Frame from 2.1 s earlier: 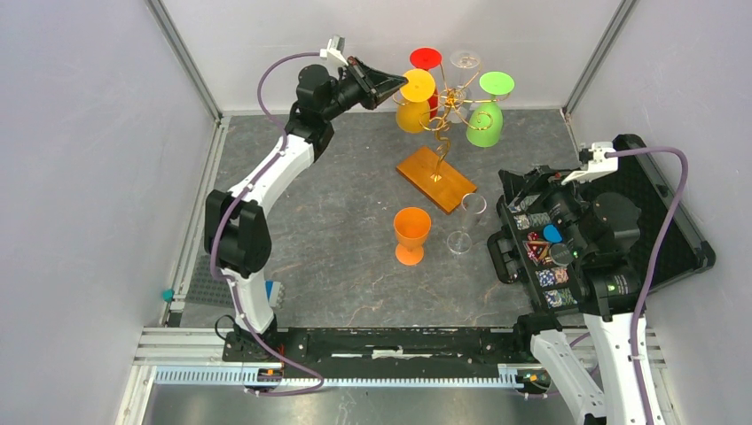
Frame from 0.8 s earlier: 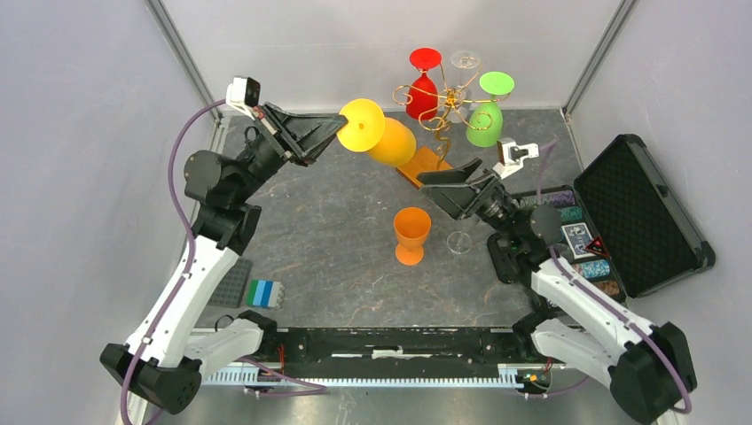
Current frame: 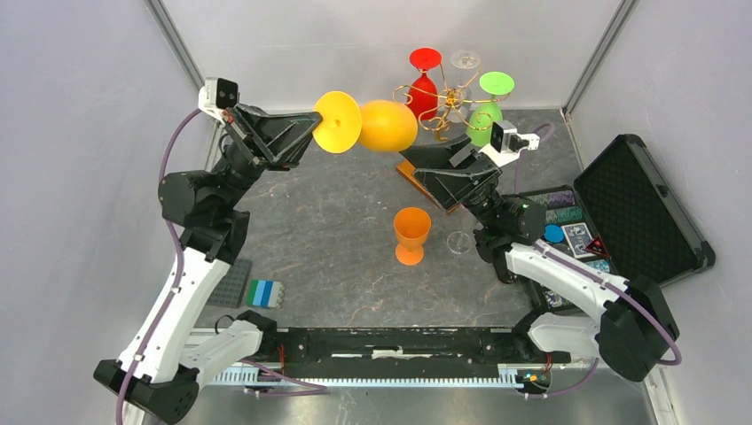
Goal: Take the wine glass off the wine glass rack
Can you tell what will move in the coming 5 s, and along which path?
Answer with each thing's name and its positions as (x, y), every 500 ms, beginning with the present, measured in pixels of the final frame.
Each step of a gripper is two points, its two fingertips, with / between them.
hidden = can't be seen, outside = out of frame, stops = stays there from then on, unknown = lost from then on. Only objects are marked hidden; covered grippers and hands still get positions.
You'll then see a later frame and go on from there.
yellow wine glass: (370, 124) (370, 128) (374, 129) (383, 134) (372, 120) (331, 192) hidden hidden (355, 243) stops
robot's left gripper: (321, 112)/(321, 112) (319, 109)/(319, 109) (320, 108)/(320, 108) (326, 109)/(313, 103) (304, 139)/(317, 133) (252, 160)/(290, 155) (223, 166)/(264, 156) (218, 171)/(260, 161) (219, 172)/(261, 162) (223, 171)/(264, 163) (248, 171)/(287, 168)
robot's right gripper: (412, 170)/(401, 148) (411, 164)/(403, 142) (399, 152)/(393, 142) (398, 152)/(398, 152) (377, 138)/(377, 138) (335, 203)/(335, 203) (351, 234)/(351, 234) (360, 253)/(360, 253) (356, 257)/(361, 244) (354, 211)/(371, 186) (477, 88)/(519, 80)

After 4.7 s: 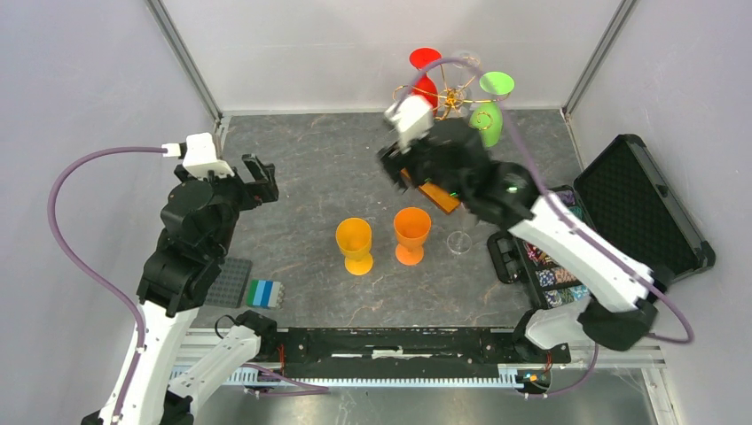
green wine glass: (488, 114) (488, 114) (488, 114) (488, 114) (487, 112) (491, 107) (502, 103) (500, 105) (482, 105) (477, 90) (486, 79)
robot's left gripper: (230, 170)/(271, 164) (252, 171)/(291, 170) (258, 175)/(297, 175) (260, 176)/(298, 176) (258, 175)/(297, 176) stops
robot's right gripper: (384, 166)/(409, 143) (506, 77)/(547, 75) (527, 76)/(541, 89) (514, 69)/(517, 81) (502, 78)/(504, 84) (510, 78)/(510, 79) (514, 77)/(514, 77) (515, 78)/(515, 78) (497, 79)/(497, 79) (492, 64)/(492, 64) (503, 54)/(503, 54)

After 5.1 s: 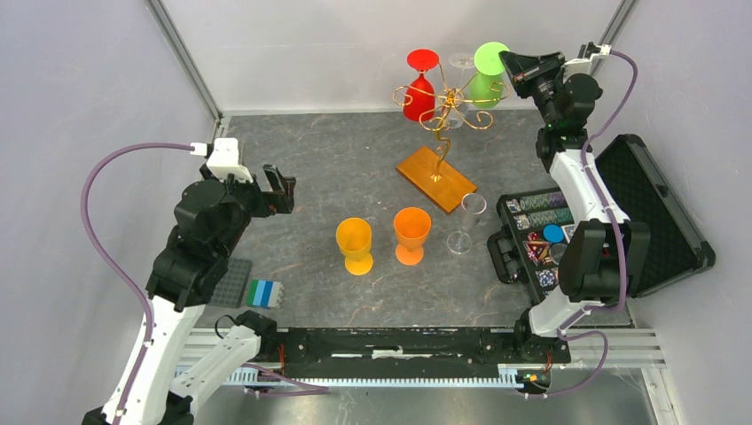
green wine glass: (488, 77) (521, 68) (481, 103) (439, 137) (405, 163) (392, 170) (391, 176) (384, 181) (381, 183) stops
robot's left gripper: (253, 177)/(292, 177) (254, 177)/(292, 178) (285, 172)/(319, 178) (339, 169)/(355, 174) (365, 162)/(366, 159) (363, 164)/(359, 164) (361, 175)/(356, 176) (358, 192)/(354, 194) stops
robot's right gripper: (503, 54)/(503, 54) (534, 48)/(534, 48) (540, 54)/(540, 54) (474, 123)/(474, 123) (433, 161)/(433, 161) (437, 164)/(437, 164) (445, 163)/(445, 163) (436, 162)/(436, 162) stops

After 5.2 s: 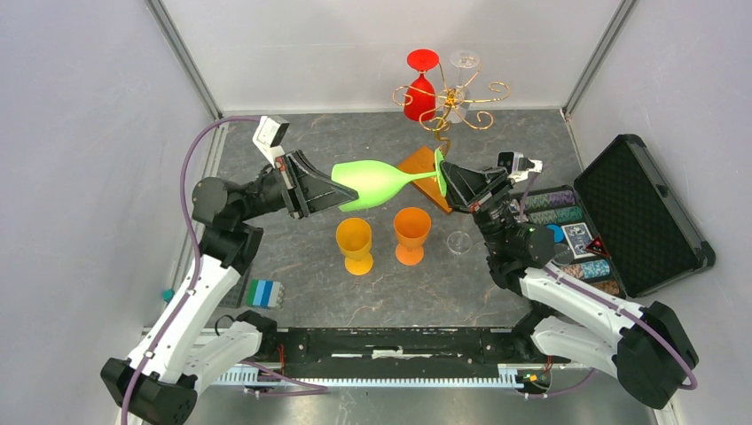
green wine glass: (378, 183) (352, 147) (304, 192) (294, 233) (296, 239) stops
robot's left gripper: (359, 192)/(359, 192) (341, 155)/(341, 155) (306, 193)/(306, 193) (309, 231)/(309, 231) (310, 240)/(314, 241) (296, 206)/(323, 211) (324, 114)/(356, 116) (389, 66)/(403, 54) (407, 64)/(414, 52) (416, 60)/(416, 58) (418, 54)/(418, 54)
robot's right gripper: (437, 162)/(435, 162) (426, 166)/(423, 169) (447, 157)/(464, 159) (446, 160)/(470, 162) (439, 158)/(464, 160) (430, 116)/(458, 119) (456, 76)/(485, 83) (475, 124)/(501, 128) (477, 147)/(501, 152) (477, 154)/(499, 158) (477, 157)/(500, 162)

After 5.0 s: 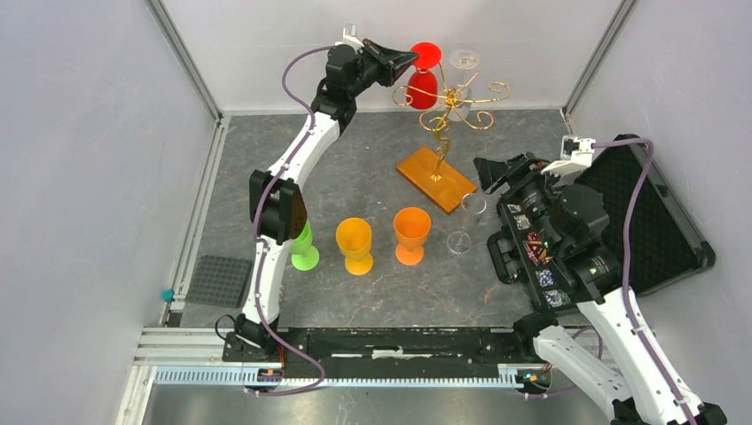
red wine glass: (423, 79) (429, 77) (422, 82) (403, 86) (360, 72) (338, 71) (327, 86) (332, 94) (342, 94) (356, 82) (355, 134)
robot's left gripper: (418, 55)/(418, 55) (422, 52)/(422, 52) (422, 60)/(422, 60) (396, 57)/(396, 57) (345, 49)/(345, 49) (297, 53)/(297, 53) (251, 87)/(251, 87) (253, 86)/(253, 86) (281, 84)/(249, 83) (306, 116)/(314, 108) (271, 155)/(301, 147)
robot's right gripper: (477, 157)/(500, 162) (477, 157)/(499, 162) (478, 157)/(499, 161) (467, 159)/(493, 163) (447, 155)/(468, 153) (406, 139)/(416, 131) (381, 108)/(382, 86) (371, 114)/(367, 98) (368, 112)/(368, 112) (367, 94)/(367, 94) (350, 139)/(350, 139)

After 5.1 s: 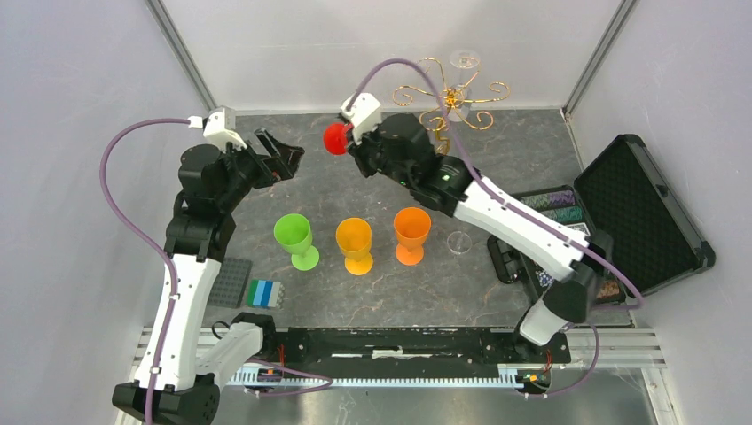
red wine glass: (355, 141) hidden (389, 188) (394, 190) stops
robot's left gripper: (270, 156)/(300, 149) (273, 165)/(303, 158) (275, 170)/(305, 163) stops
robot's right gripper: (350, 146)/(350, 146) (373, 181)/(373, 181) (380, 196)/(380, 196) (388, 197)/(388, 196) (383, 192)/(391, 179) (359, 154)/(380, 123) (454, 62)/(492, 57) (481, 56)/(496, 66) (475, 48)/(486, 58) (474, 50)/(483, 58) (468, 52)/(479, 59)

